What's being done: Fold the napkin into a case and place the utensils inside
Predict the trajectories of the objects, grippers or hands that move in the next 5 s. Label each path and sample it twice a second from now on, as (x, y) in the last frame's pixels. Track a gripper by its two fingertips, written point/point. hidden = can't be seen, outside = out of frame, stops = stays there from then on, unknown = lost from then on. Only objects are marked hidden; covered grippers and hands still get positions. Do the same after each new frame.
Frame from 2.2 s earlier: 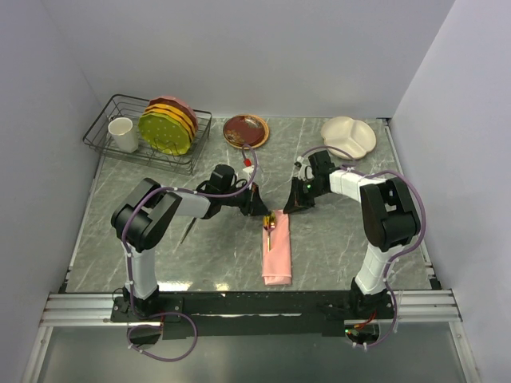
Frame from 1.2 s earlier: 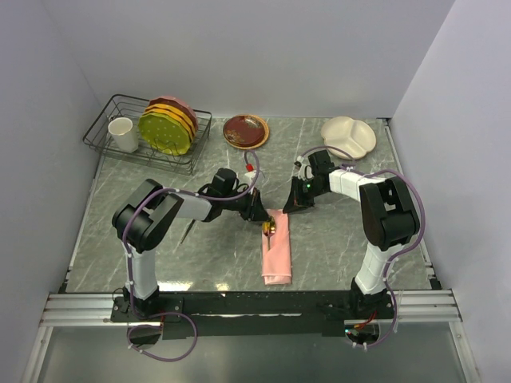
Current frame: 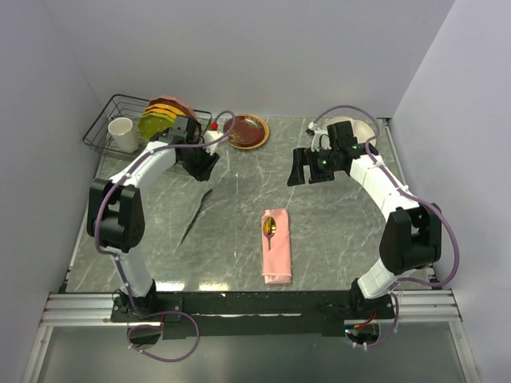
black fork: (196, 215) (195, 213) (201, 209) (238, 193) (276, 178) (281, 177) (285, 179) (279, 195) (277, 201) (276, 206) (276, 207)
robot's left gripper: (202, 171)/(209, 179) (208, 186)/(213, 192) (215, 186)/(215, 186) (264, 127)/(264, 127) (281, 145)/(281, 145) (281, 146)/(281, 146) (268, 145)/(282, 149) (214, 155)/(235, 154) (208, 162)/(230, 163) (203, 165)/(225, 164) (202, 167)/(223, 166)
robot's right gripper: (289, 183)/(308, 181) (297, 184)/(317, 183) (300, 184)/(319, 183) (280, 155)/(291, 154) (278, 161)/(280, 161) (278, 163)/(279, 163) (282, 164)/(282, 164) (278, 185)/(278, 185) (275, 189)/(275, 189) (275, 193)/(275, 193) (275, 196)/(275, 196)

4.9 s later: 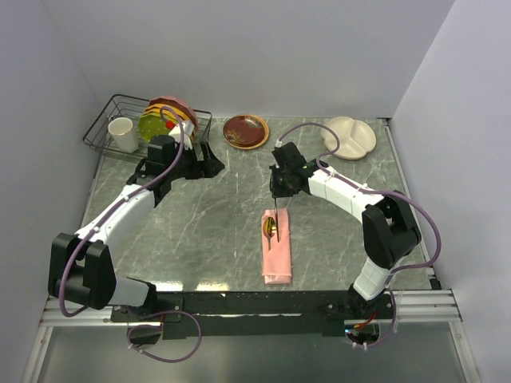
black fork: (276, 207) (278, 207) (279, 207) (280, 211) (280, 218) (280, 226) (280, 232) (280, 237) (280, 242) stops
robot's left gripper: (202, 166)/(223, 165) (201, 171)/(222, 170) (200, 173)/(221, 172) (200, 178)/(221, 176) (199, 181)/(220, 179) (200, 181)/(220, 179) (199, 184)/(220, 182) stops
robot's right gripper: (275, 195)/(275, 195) (278, 194)/(278, 194) (279, 196)/(279, 196) (279, 203)/(279, 203) (279, 212)/(279, 212) (280, 218)/(280, 218) (279, 224)/(279, 224) (279, 229)/(279, 229) (280, 234)/(280, 234) (279, 237)/(282, 237) (275, 226)/(283, 226)

